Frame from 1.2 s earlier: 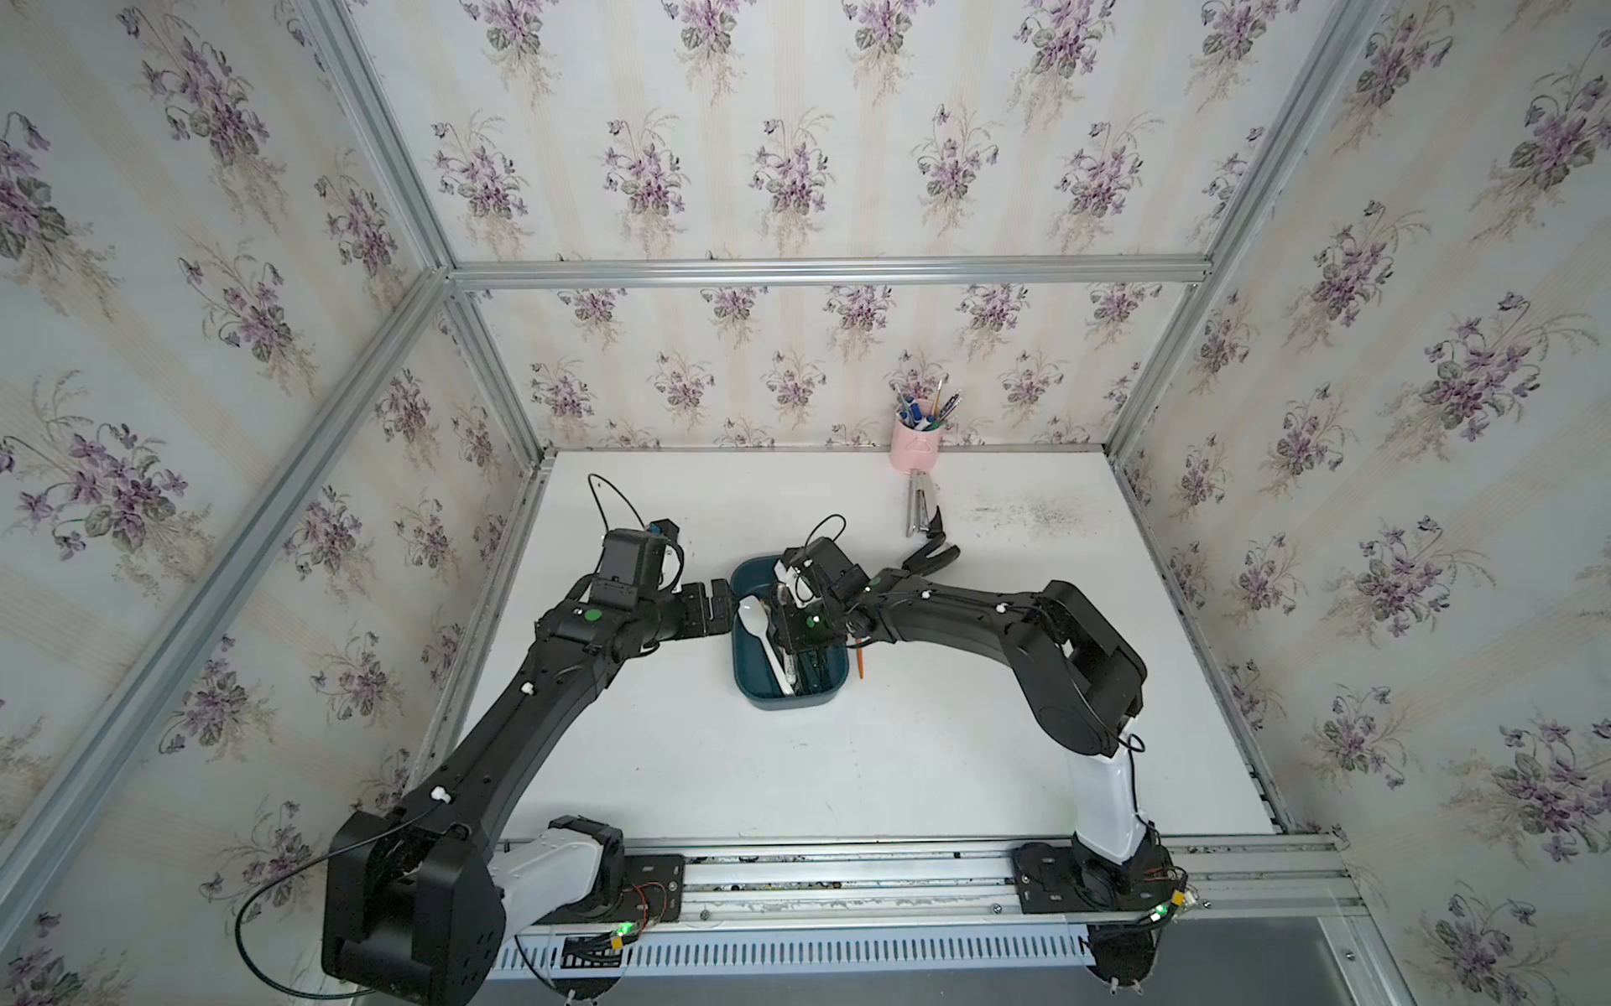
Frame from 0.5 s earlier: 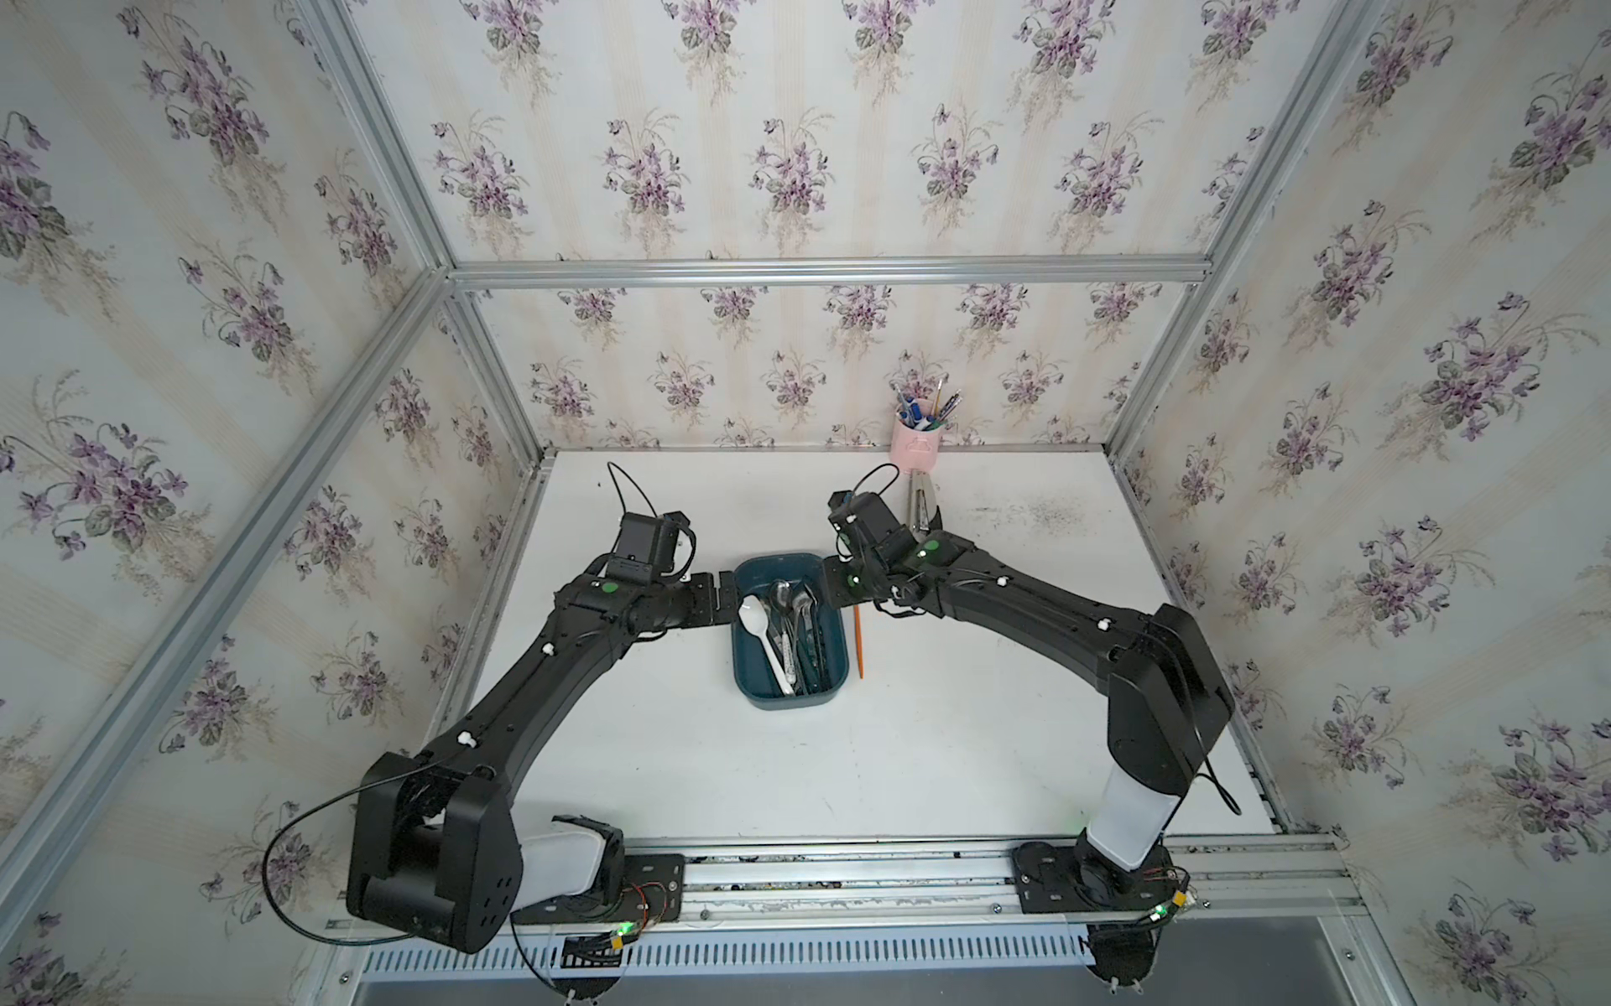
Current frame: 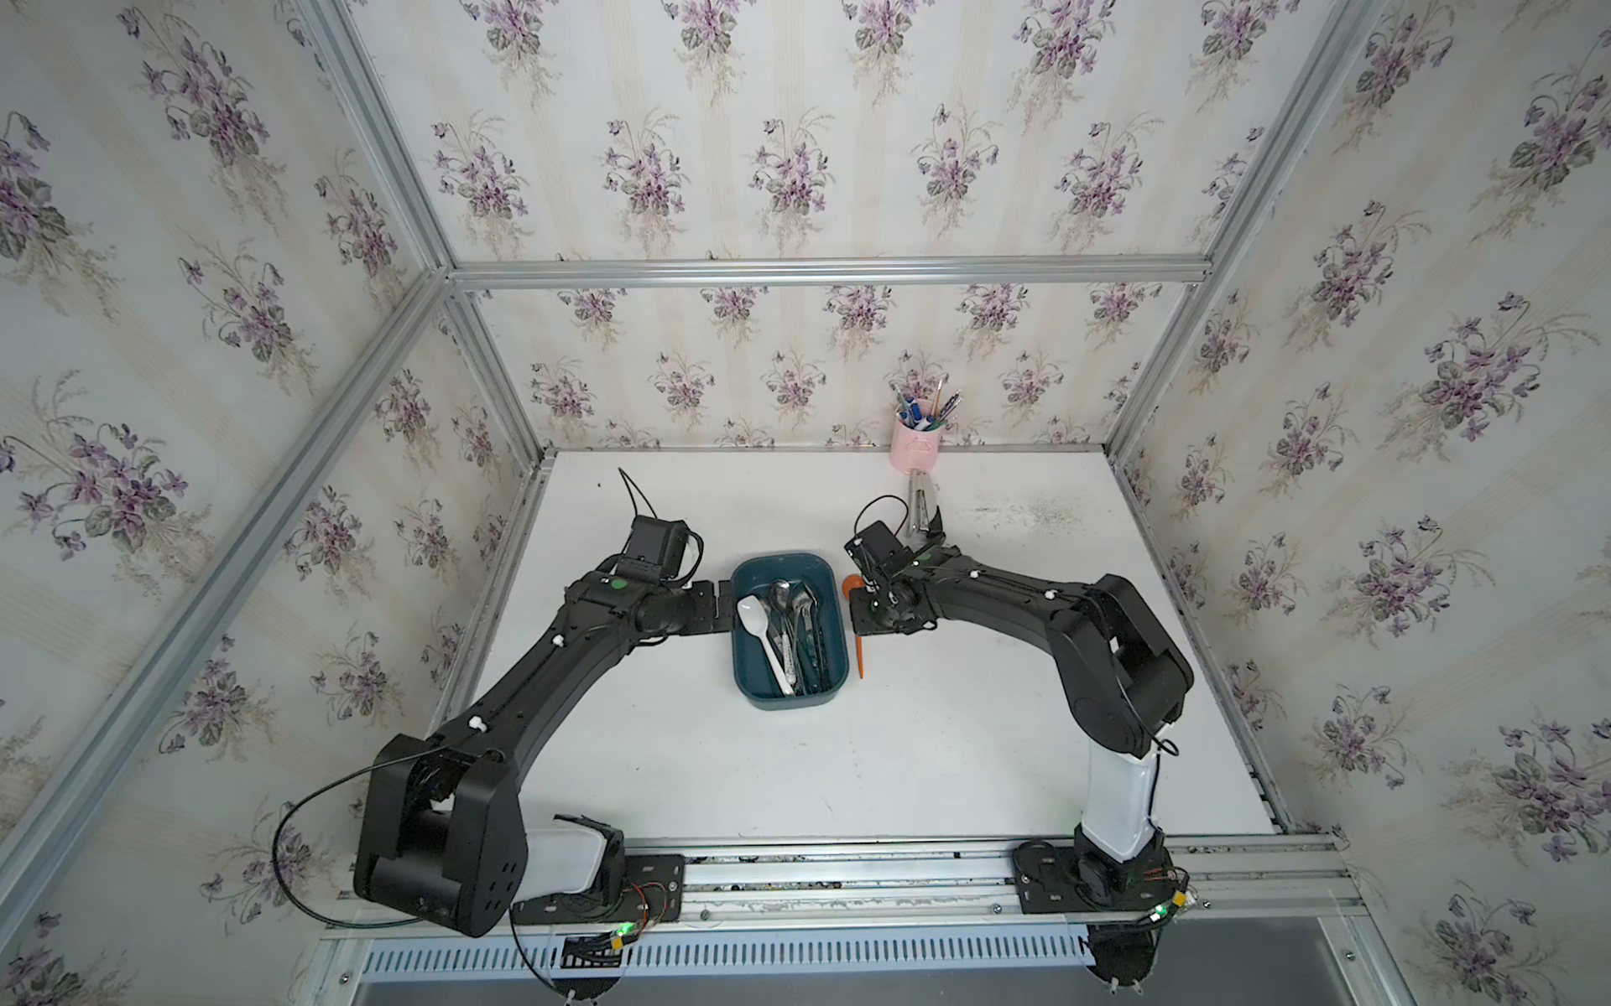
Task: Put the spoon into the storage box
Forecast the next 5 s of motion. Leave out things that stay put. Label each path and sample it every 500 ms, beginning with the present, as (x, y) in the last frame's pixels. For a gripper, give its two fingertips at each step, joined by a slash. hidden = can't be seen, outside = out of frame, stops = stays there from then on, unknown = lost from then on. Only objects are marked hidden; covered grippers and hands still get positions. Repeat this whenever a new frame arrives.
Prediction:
orange spoon: (856, 626) (856, 626) (858, 625) (863, 626) (867, 626) (852, 606) (810, 606) (798, 634) stops
robot's right gripper: (857, 621)/(879, 619) (847, 615)/(866, 613) (856, 611)/(869, 609) (856, 608)/(860, 608) (864, 614)/(867, 613) (856, 573)/(859, 573) (804, 581)/(808, 580) (792, 617)/(795, 617) (788, 621)/(802, 618) (780, 577)/(805, 569) (951, 554)/(1015, 548)

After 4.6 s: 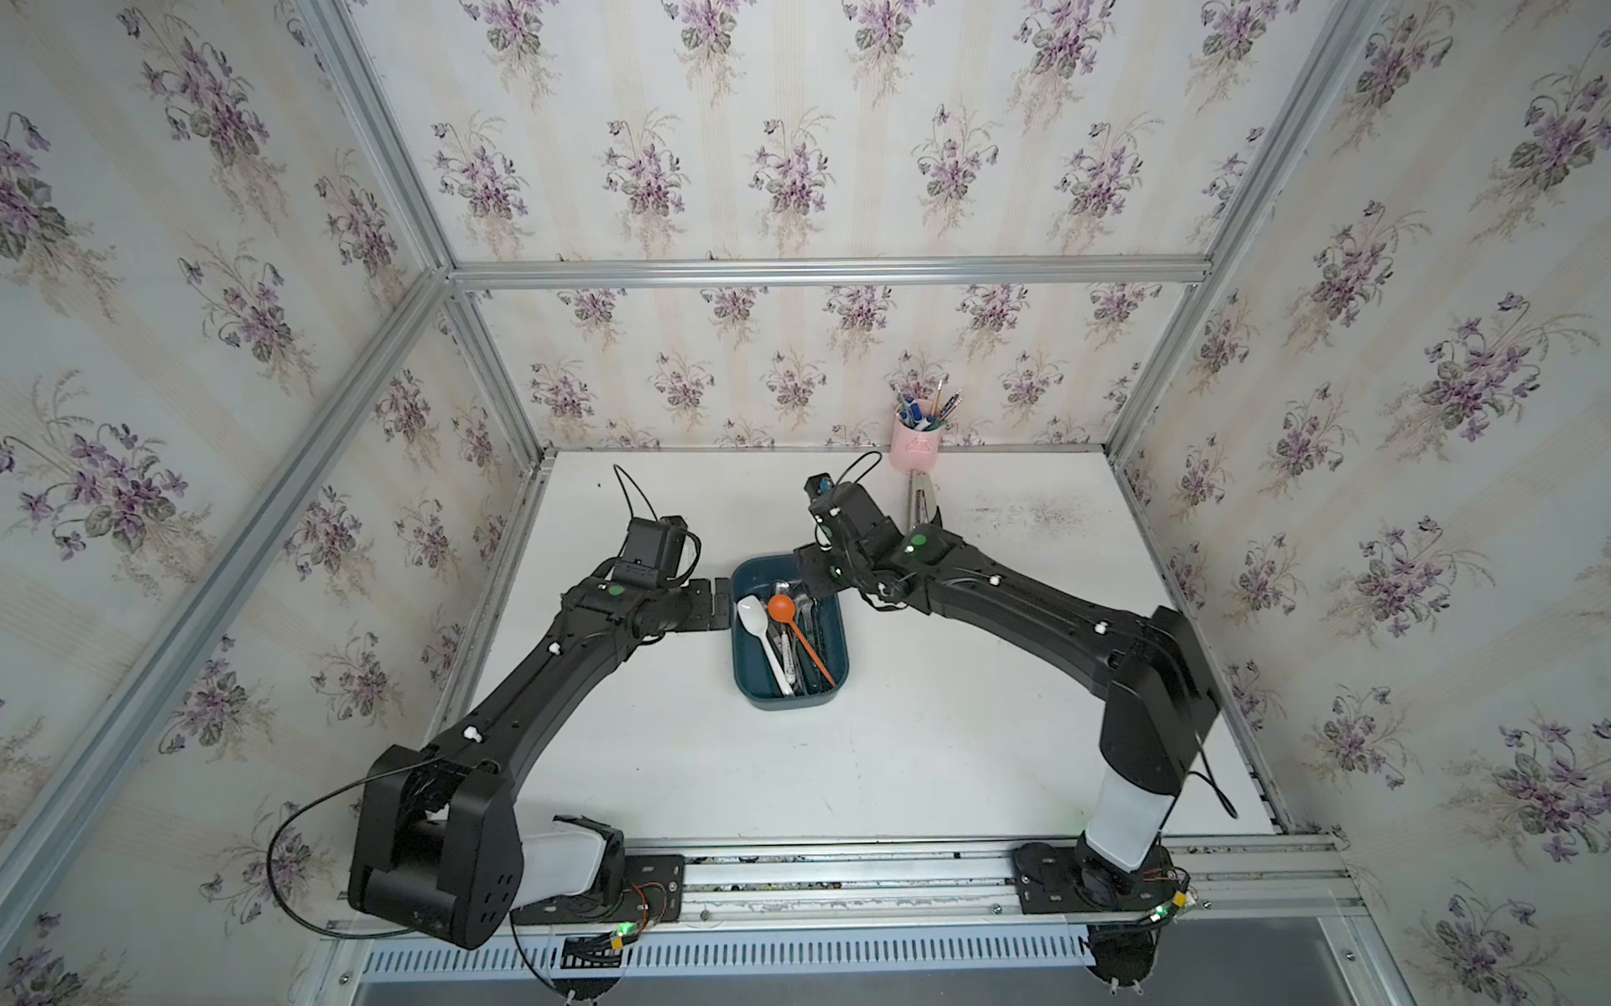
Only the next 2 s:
robot's left gripper: (666, 606)/(728, 603) (649, 599)/(713, 605) (601, 605)/(666, 610) (604, 587)/(667, 591) (608, 580)/(670, 584)
robot's right gripper: (797, 565)/(832, 553) (982, 561)/(1047, 561) (1042, 582)/(1104, 596) (1002, 580)/(1060, 573) (1000, 579)/(1058, 572)

